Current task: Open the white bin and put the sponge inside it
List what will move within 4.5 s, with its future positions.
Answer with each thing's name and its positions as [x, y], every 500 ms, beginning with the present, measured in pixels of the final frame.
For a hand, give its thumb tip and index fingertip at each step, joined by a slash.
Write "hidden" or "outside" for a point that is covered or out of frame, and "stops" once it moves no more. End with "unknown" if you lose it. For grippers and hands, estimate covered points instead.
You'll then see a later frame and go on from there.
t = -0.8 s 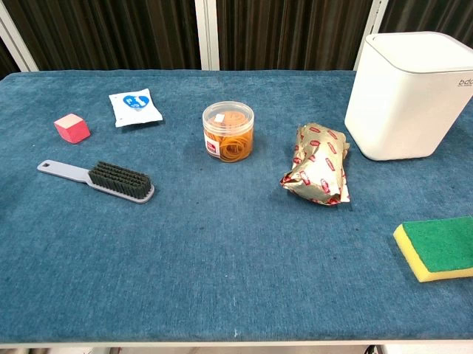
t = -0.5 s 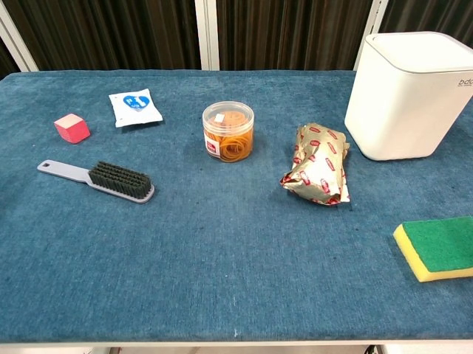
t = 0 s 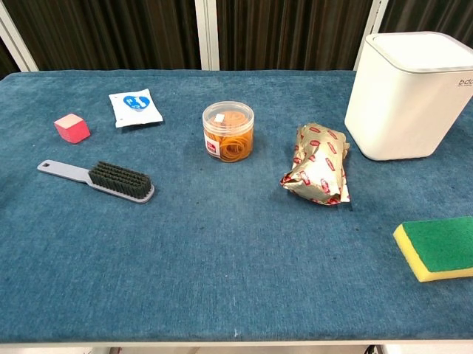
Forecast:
green and yellow sponge: [441, 249] [441, 249] [441, 249] [441, 249] [441, 249] [443, 240] [453, 143] [446, 27] [409, 44] hidden
white bin with hinged lid: [409, 94] [409, 94] [410, 90] [411, 83] stops
black robot hand: outside outside [457, 114]/[441, 63] outside outside [472, 251]/[431, 195] [472, 249]/[444, 198] outside [437, 61]/[432, 12] outside

